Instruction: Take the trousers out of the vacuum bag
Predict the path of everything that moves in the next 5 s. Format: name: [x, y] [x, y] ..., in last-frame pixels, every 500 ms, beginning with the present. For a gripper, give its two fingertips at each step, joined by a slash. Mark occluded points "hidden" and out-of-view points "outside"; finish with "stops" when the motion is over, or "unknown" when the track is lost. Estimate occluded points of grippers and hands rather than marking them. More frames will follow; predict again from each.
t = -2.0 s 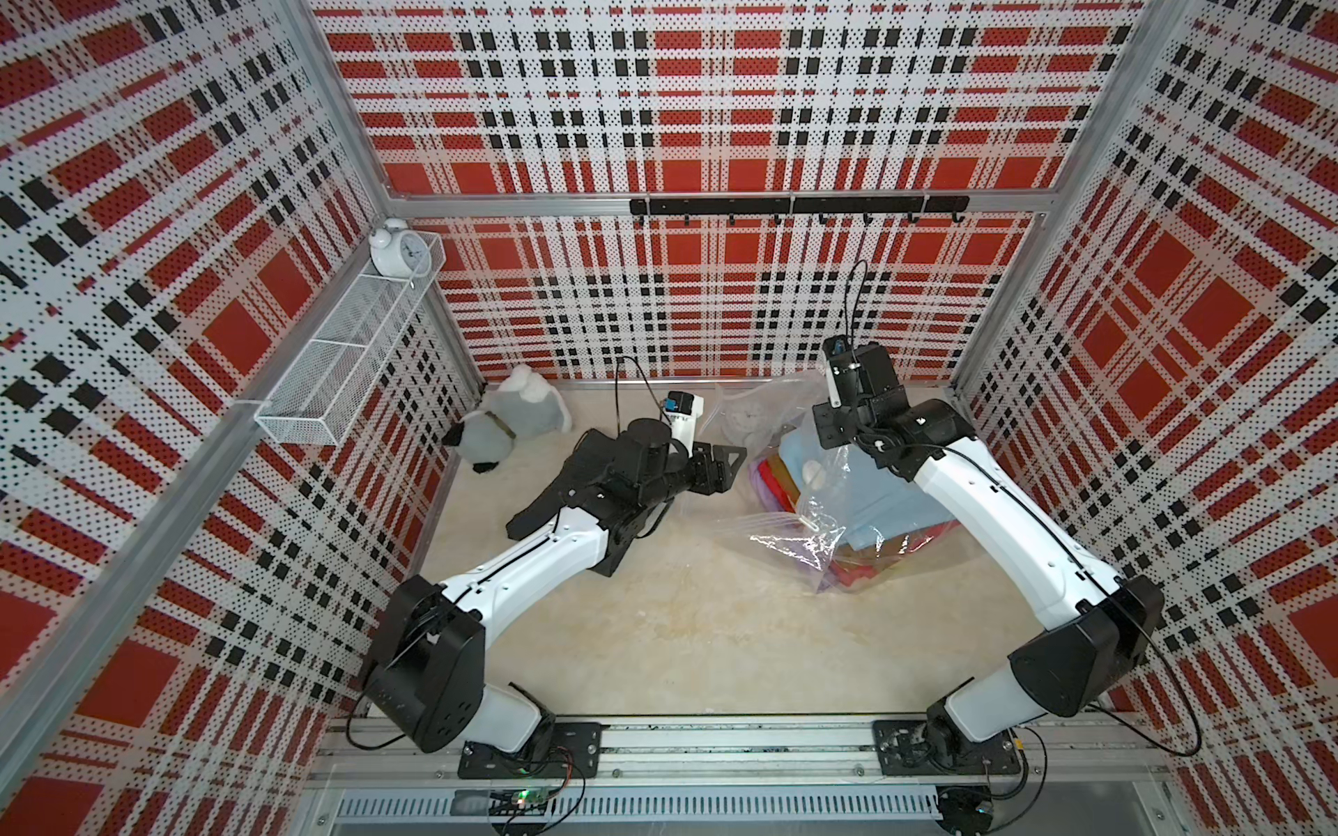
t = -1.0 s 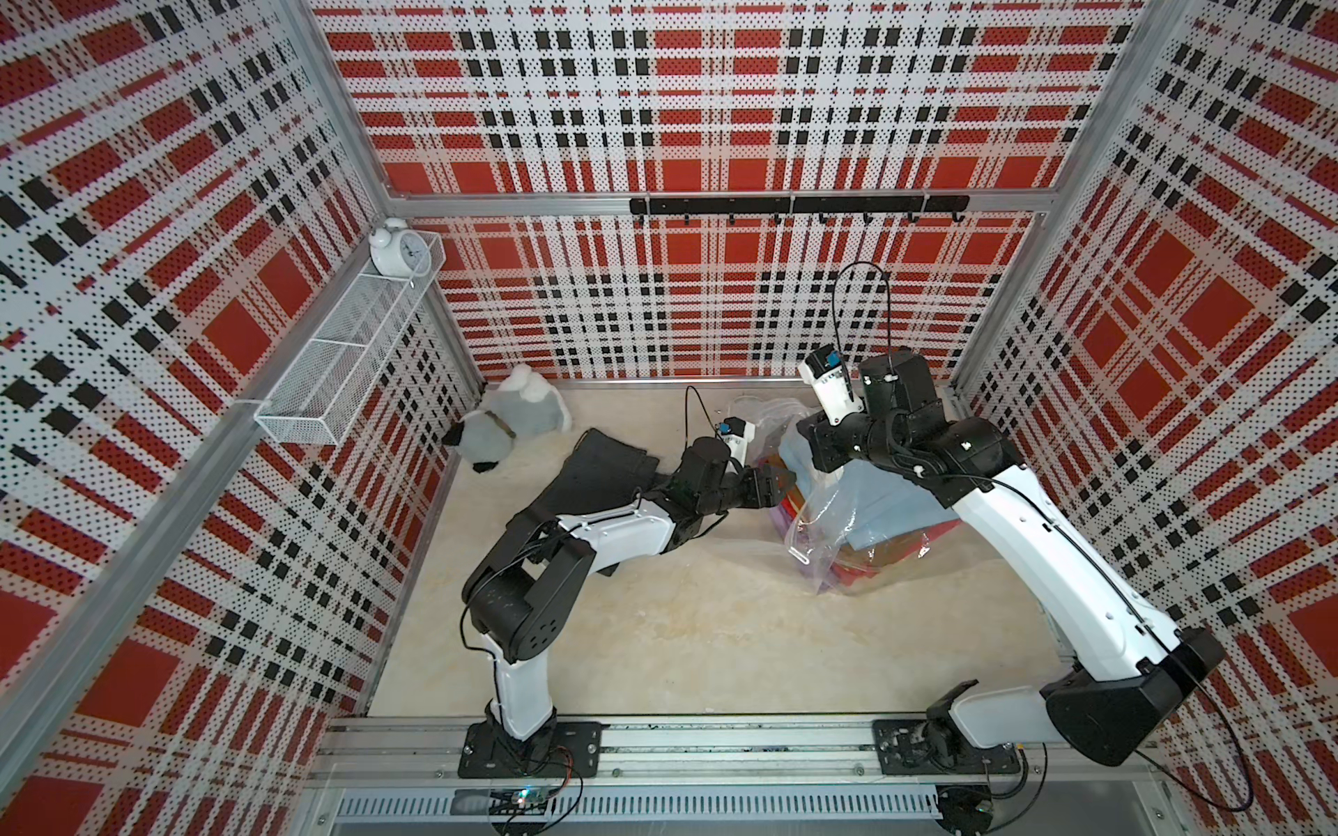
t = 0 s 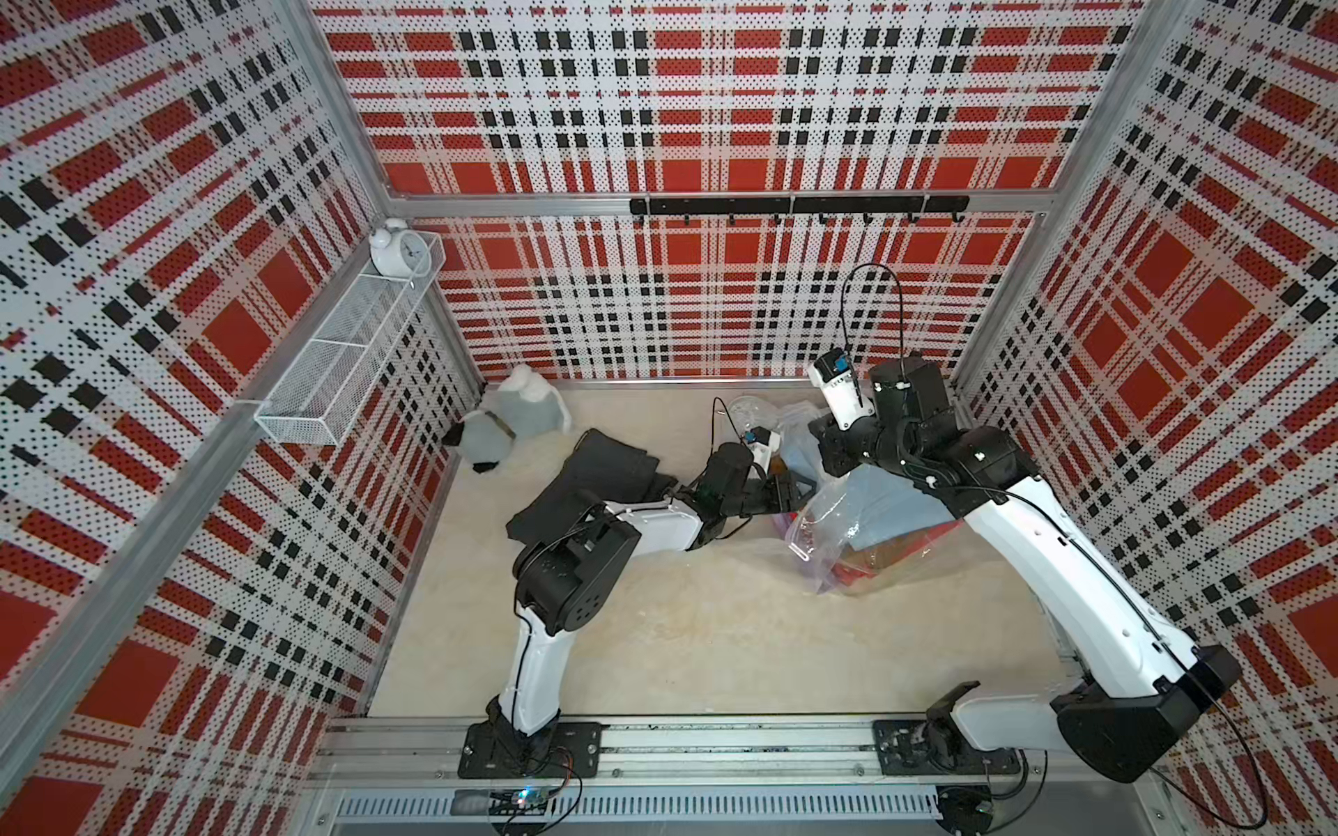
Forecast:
light blue folded trousers: [863, 481] [863, 481] [859, 481] [848, 481] [843, 483] [843, 485] [843, 485] [843, 485] [831, 488] [784, 492] [738, 447]
robot's left gripper: [800, 491]/[820, 489] [810, 487]/[815, 486] [809, 477]/[811, 476] [790, 468]/[793, 467] [770, 482]/[784, 479] [769, 491]/[792, 484] [781, 510]/[804, 503] [800, 499]/[805, 498] [796, 492]/[799, 491] [750, 491]/[755, 491] [698, 408]/[703, 407]
robot's right gripper: [809, 428]/[810, 428] [813, 429]/[814, 429] [821, 427]/[822, 427] [829, 425]/[830, 425] [828, 430]/[828, 429] [828, 429]/[829, 429] [828, 429]/[829, 429] [830, 428]/[830, 428] [841, 430]/[841, 429] [851, 426]/[852, 426] [843, 450]/[844, 449]

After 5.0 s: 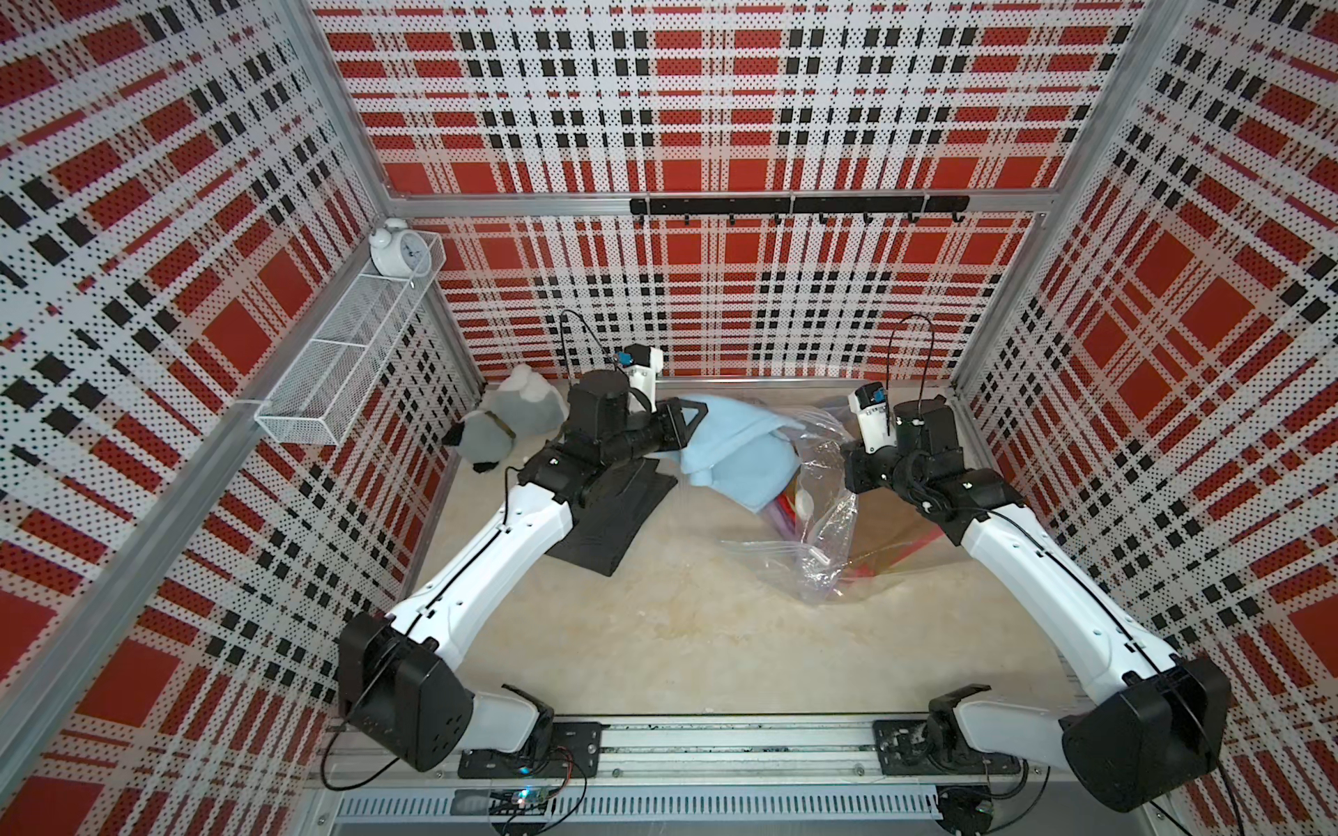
light blue folded trousers: [738, 447] [686, 389] [621, 366] [624, 376] [624, 413] [609, 444] [595, 435] [590, 447] [587, 477] [584, 508] [579, 516]
dark grey folded trousers: [592, 502] [592, 502] [592, 502] [592, 502] [592, 504] [582, 518] [575, 527] stops
robot's left gripper: [698, 408]/[703, 407] [631, 343]/[635, 342] [600, 326]/[604, 324] [605, 333]/[610, 331] [607, 370]/[611, 368] [575, 422]/[580, 419] [565, 393]/[571, 390] [559, 486]/[565, 483] [541, 531]/[562, 515] [516, 510]/[548, 484] [544, 492]/[582, 473]
robot's right gripper: [843, 450]/[844, 449] [871, 447]/[871, 447] [894, 450]/[895, 449] [899, 449]/[900, 449] [898, 450]/[899, 449] [891, 441]/[891, 441] [887, 440]/[888, 440] [882, 440]/[883, 440] [875, 431]/[875, 431] stops

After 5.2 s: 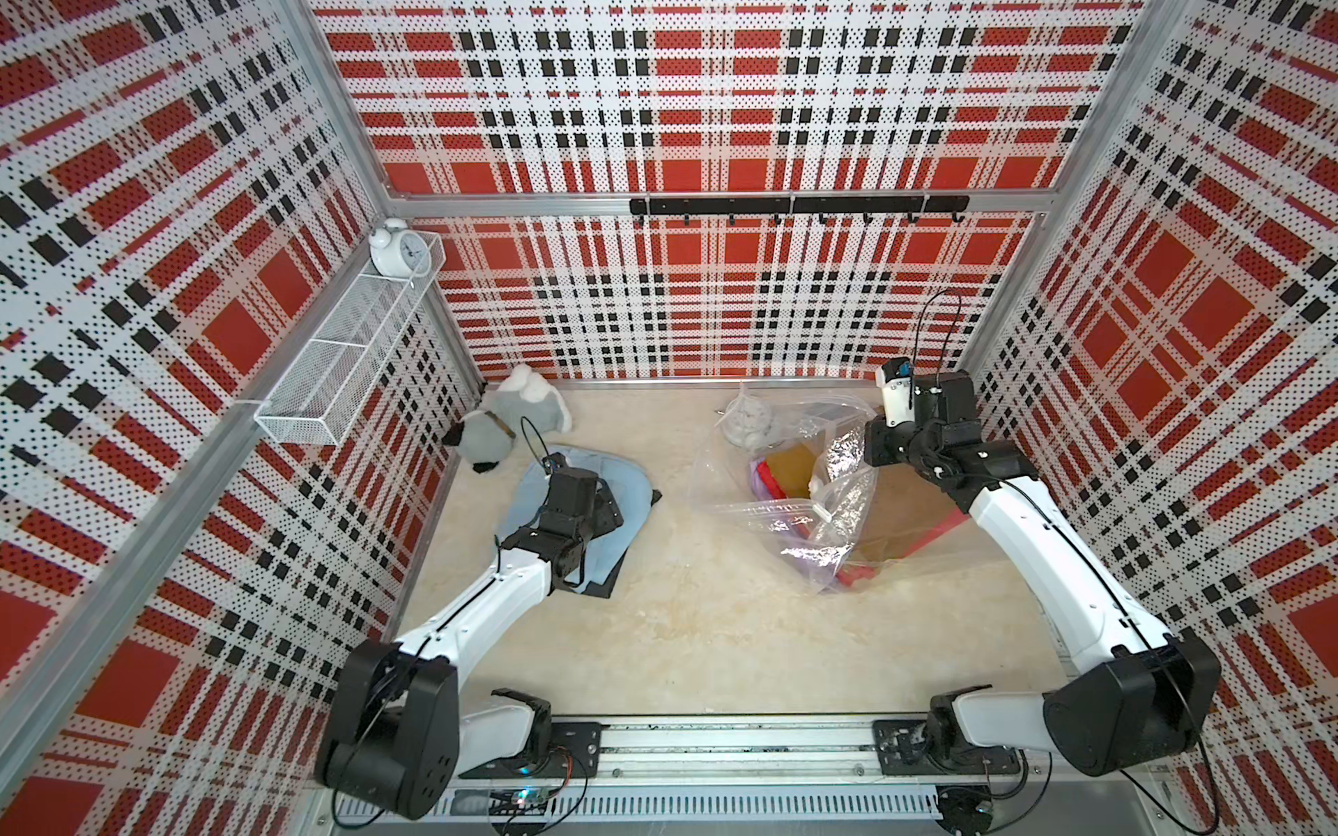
robot's left gripper: [570, 515]/[609, 500] [603, 505]/[649, 497] [597, 515]/[646, 512] [600, 522]/[635, 521] [601, 512]/[614, 511] [571, 494]/[592, 489] [578, 491]/[615, 483] [598, 501]/[640, 498] [600, 499]/[616, 497] [593, 485]/[595, 485] [600, 482]/[602, 481]

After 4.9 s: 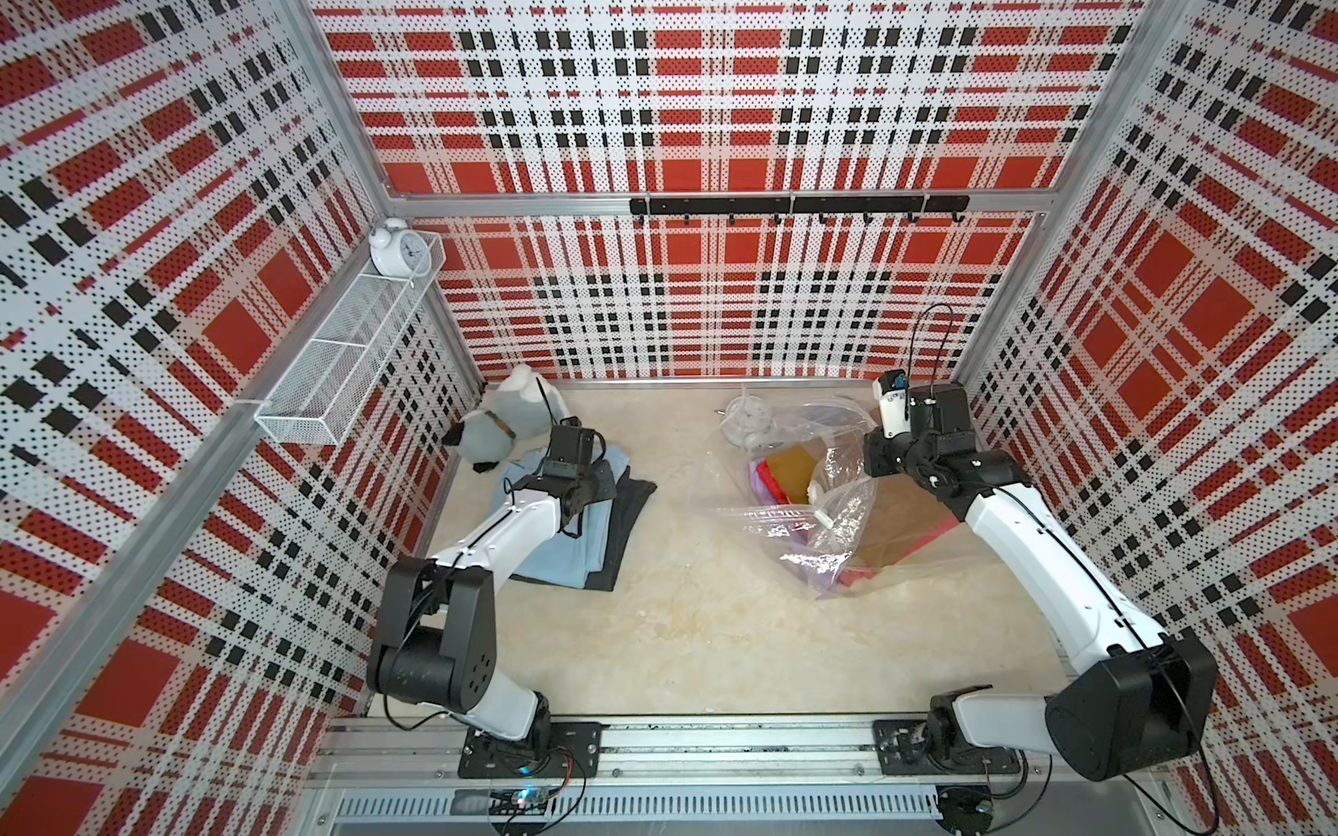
light blue folded trousers: [560, 512] [569, 516] [580, 516] [581, 516] [581, 516] [581, 516] [593, 510] stops
dark grey folded trousers: [575, 522] [579, 525] [587, 521] [588, 520] [588, 520] [588, 520] [603, 515] stops
robot's left gripper: [597, 481]/[600, 480] [614, 491]/[616, 490] [613, 485]/[638, 477] [586, 449]/[623, 438] [593, 494]/[630, 487] [599, 496]/[604, 496] [620, 481]/[623, 480] [619, 483]/[652, 483] [686, 432]/[729, 436] [744, 456]/[780, 460] [760, 489]/[794, 489]
robot's right gripper: [868, 439]/[868, 439] [868, 439]/[868, 439] [868, 439]/[868, 439] [867, 440]/[867, 440] [866, 440]/[867, 440] [866, 440]/[867, 440] [866, 440]/[867, 440] [867, 440]/[868, 440] [863, 442]/[863, 442] [841, 430]/[842, 430] [837, 423]/[838, 423]

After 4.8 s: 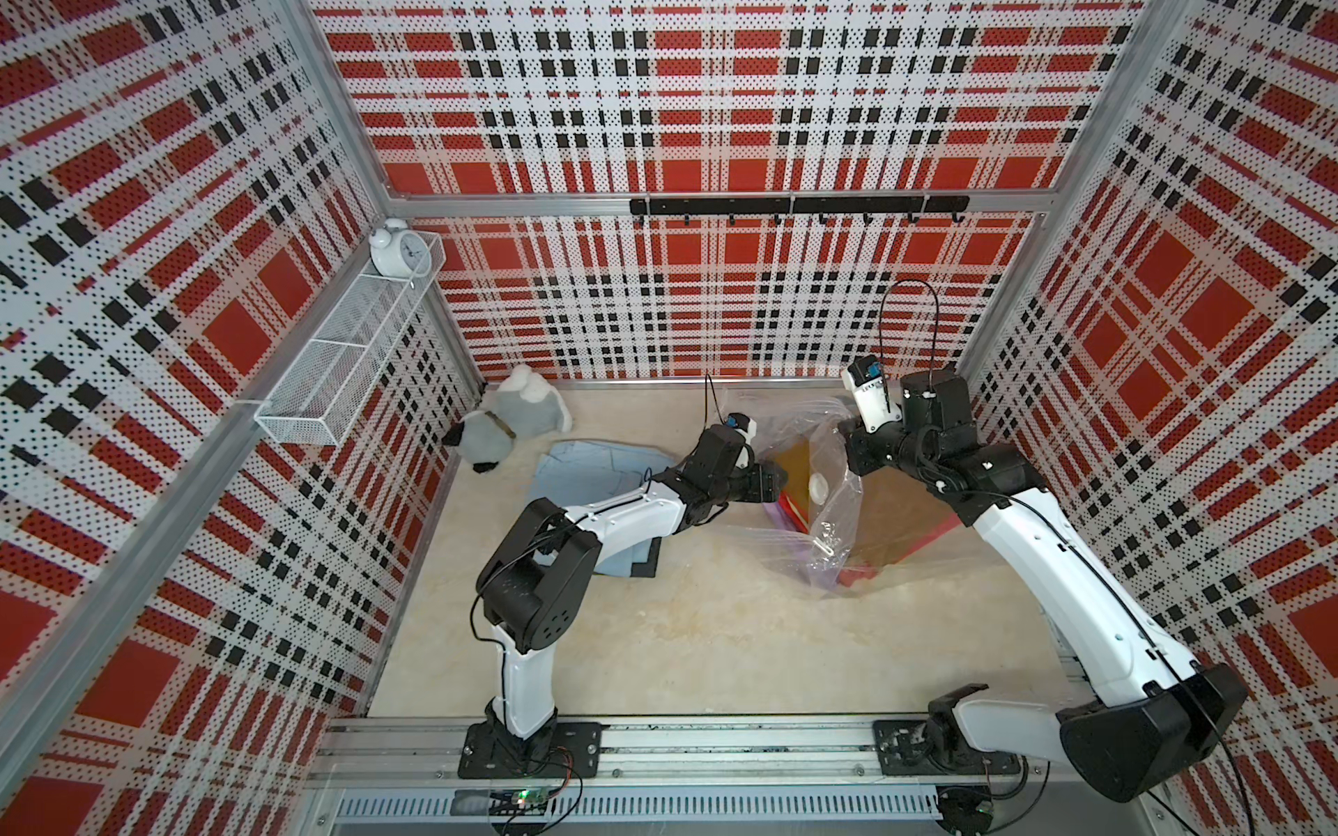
mustard brown folded trousers: [857, 500] [857, 500] [857, 498] [855, 496] [846, 489] [832, 483] [832, 483] [832, 485] [832, 485] [829, 485] [805, 482]
robot's left gripper: [754, 477]/[788, 478] [776, 494]/[807, 493] [789, 497]/[806, 496] [797, 489]/[798, 489] [775, 474]/[776, 474] [756, 482]/[763, 481] [747, 499]/[781, 496] [777, 518]/[808, 516] [793, 515]/[797, 515] [794, 500]/[798, 499] [761, 474]/[765, 475]

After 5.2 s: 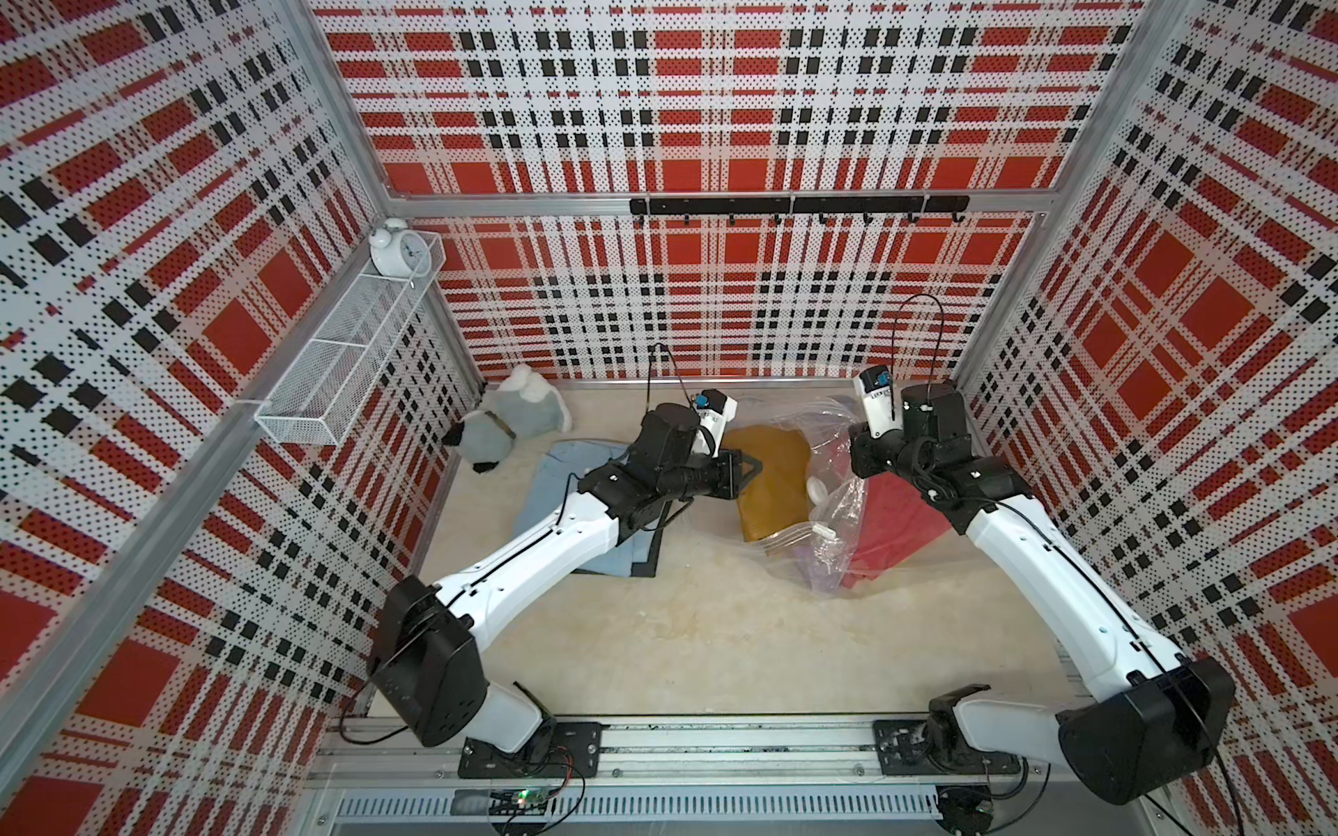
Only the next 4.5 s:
mustard brown folded trousers: [795, 481] [710, 453] [621, 387] [614, 388] [614, 388] [622, 400] [612, 439] [592, 467] [595, 488] [592, 499]
robot's left gripper: [755, 464]/[759, 464] [672, 392]/[676, 392] [592, 329]/[596, 328] [589, 336]/[593, 334] [592, 340]/[595, 338] [605, 349]/[609, 347] [592, 414]/[596, 412] [593, 464]/[597, 462] [583, 513]/[598, 502] [522, 499]/[545, 482]
robot's right gripper: [852, 430]/[853, 430] [868, 433]/[868, 432] [883, 435]/[884, 435] stops

